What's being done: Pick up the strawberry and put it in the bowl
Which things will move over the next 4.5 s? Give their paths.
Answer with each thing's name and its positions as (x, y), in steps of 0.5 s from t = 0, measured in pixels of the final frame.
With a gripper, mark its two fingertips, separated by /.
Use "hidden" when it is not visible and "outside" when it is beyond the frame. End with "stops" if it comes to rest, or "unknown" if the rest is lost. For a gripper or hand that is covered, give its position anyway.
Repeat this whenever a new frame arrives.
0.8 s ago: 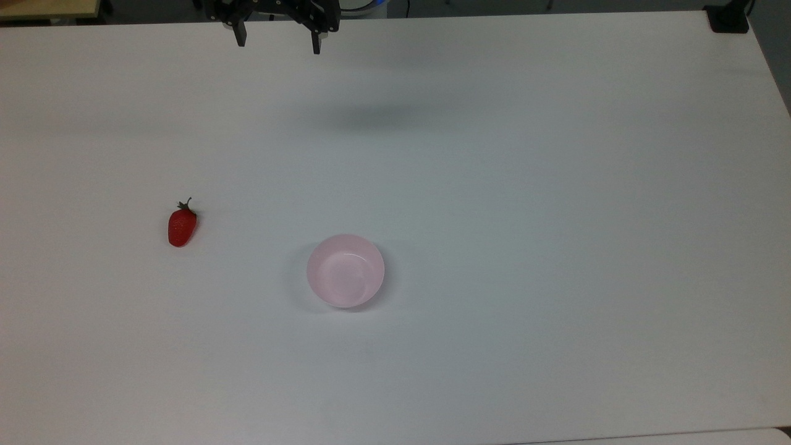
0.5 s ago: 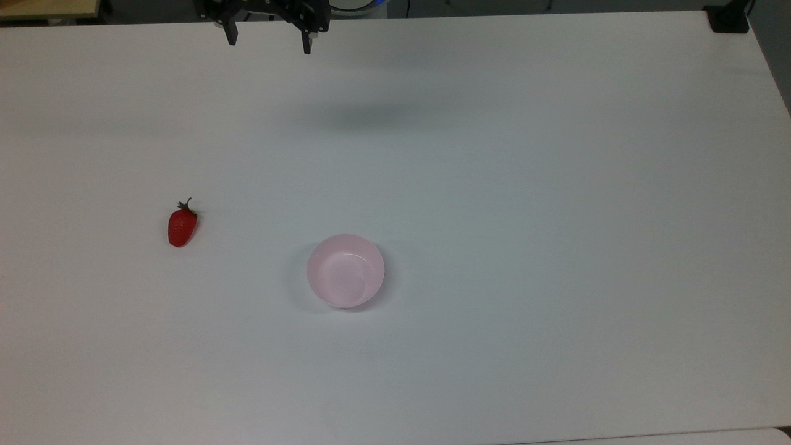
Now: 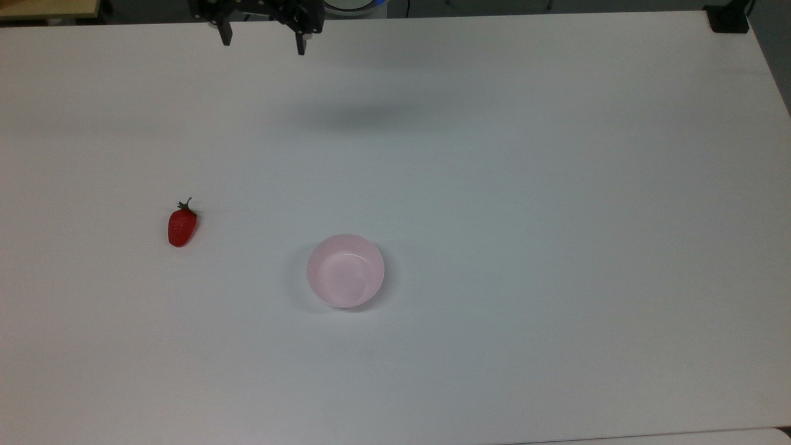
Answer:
red strawberry: (183, 226) (183, 226) (183, 226) (183, 226) (181, 227) (184, 231) (259, 236) (307, 250) (360, 287) (358, 284)
gripper: (230, 41)/(298, 50) (184, 93)/(246, 106) (158, 167)/(206, 189) (165, 209)/(205, 228) (174, 221)/(198, 232) (169, 225)/(192, 235) (246, 227)/(272, 235) (300, 246)/(326, 253) (304, 244)/(350, 254) (302, 178)/(365, 191)

